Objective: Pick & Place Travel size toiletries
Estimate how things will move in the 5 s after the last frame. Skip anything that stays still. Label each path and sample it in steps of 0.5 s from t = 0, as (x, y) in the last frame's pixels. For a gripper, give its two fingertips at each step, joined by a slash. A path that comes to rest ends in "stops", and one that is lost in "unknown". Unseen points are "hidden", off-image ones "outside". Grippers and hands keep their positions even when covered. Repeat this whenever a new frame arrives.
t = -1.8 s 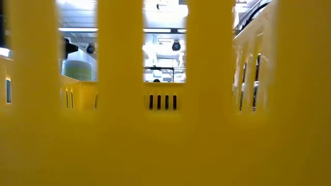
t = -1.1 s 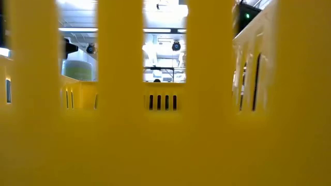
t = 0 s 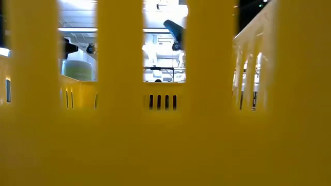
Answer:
right gripper: (177, 45)/(165, 23) (158, 63)/(148, 47) (149, 76)/(149, 42) (147, 73)/(154, 54) (154, 61)/(160, 51) (162, 48)/(167, 47) (176, 50)/(180, 51) (204, 48)/(207, 49) (226, 54)/(230, 55) (236, 65)/(240, 63) (239, 68)/(242, 66)

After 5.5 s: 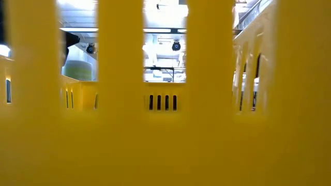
left gripper: (80, 39)/(69, 51) (83, 43)/(67, 58) (89, 61)/(80, 44) (93, 78)/(92, 38) (87, 88)/(104, 60) (86, 93)/(108, 74) (88, 96)/(111, 85) (93, 104)/(114, 95) (96, 111)/(116, 104) (96, 115)/(116, 110) (97, 116)/(116, 111)

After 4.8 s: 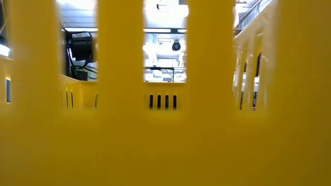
left gripper: (97, 116)/(116, 111) (97, 116)/(116, 111) (99, 118)/(116, 114) (103, 117)/(114, 115) (107, 114)/(111, 113) (108, 114)/(112, 113) (109, 115)/(114, 114) (111, 114)/(115, 113) (113, 107)/(117, 106) (124, 80)/(126, 78) (147, 50)/(148, 47)

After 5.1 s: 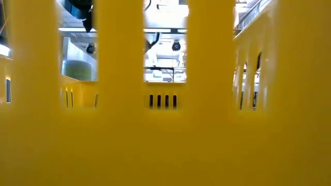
dark travel razor: (151, 45) (165, 31) (170, 31) (174, 30) (174, 30) (174, 30) (174, 30) (174, 30) (174, 30) (173, 28) (172, 24)
left gripper: (151, 47)/(152, 44) (165, 32)/(166, 29) (170, 32)/(171, 29) (174, 32)/(175, 28) (174, 32)/(176, 28) (174, 32)/(176, 28) (174, 34)/(176, 29) (170, 29)/(171, 21) (154, 27)/(153, 16) (131, 30)/(130, 18) (114, 33)/(113, 22)
right gripper: (238, 67)/(242, 64) (229, 61)/(232, 56) (213, 54)/(214, 48) (195, 47)/(194, 39) (170, 47)/(170, 39) (165, 45)/(164, 40) (164, 43)/(163, 40) (164, 43)/(163, 41) (164, 42)/(163, 39) (164, 41)/(163, 38) (162, 38)/(161, 35)

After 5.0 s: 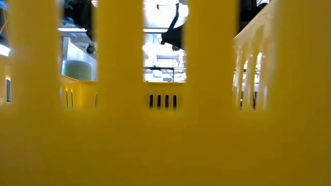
dark travel razor: (172, 24) (155, 20) hidden hidden hidden (141, 28) (116, 66) (92, 103) (90, 105) stops
left gripper: (113, 34)/(112, 22) (107, 32)/(105, 22) (105, 30)/(102, 23) (104, 34)/(102, 27) stops
right gripper: (162, 38)/(161, 35) (149, 38)/(148, 35) outside outside outside (144, 11)/(147, 4) outside outside outside (212, 23)/(215, 15) (222, 36)/(225, 29)

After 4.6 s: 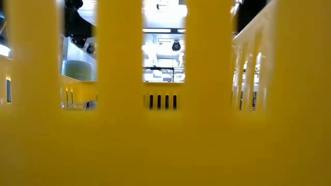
left gripper: (104, 34)/(102, 27) (104, 34)/(102, 28) (103, 36)/(102, 29) (99, 39)/(101, 30) (95, 39)/(99, 27) (86, 31)/(97, 14) (71, 27)/(87, 10) (57, 32)/(71, 18) (47, 37)/(64, 25) outside outside
right gripper: (212, 23)/(215, 15) (225, 39)/(228, 32) (236, 53)/(239, 46) (237, 57)/(241, 51) (238, 59)/(242, 53) stops

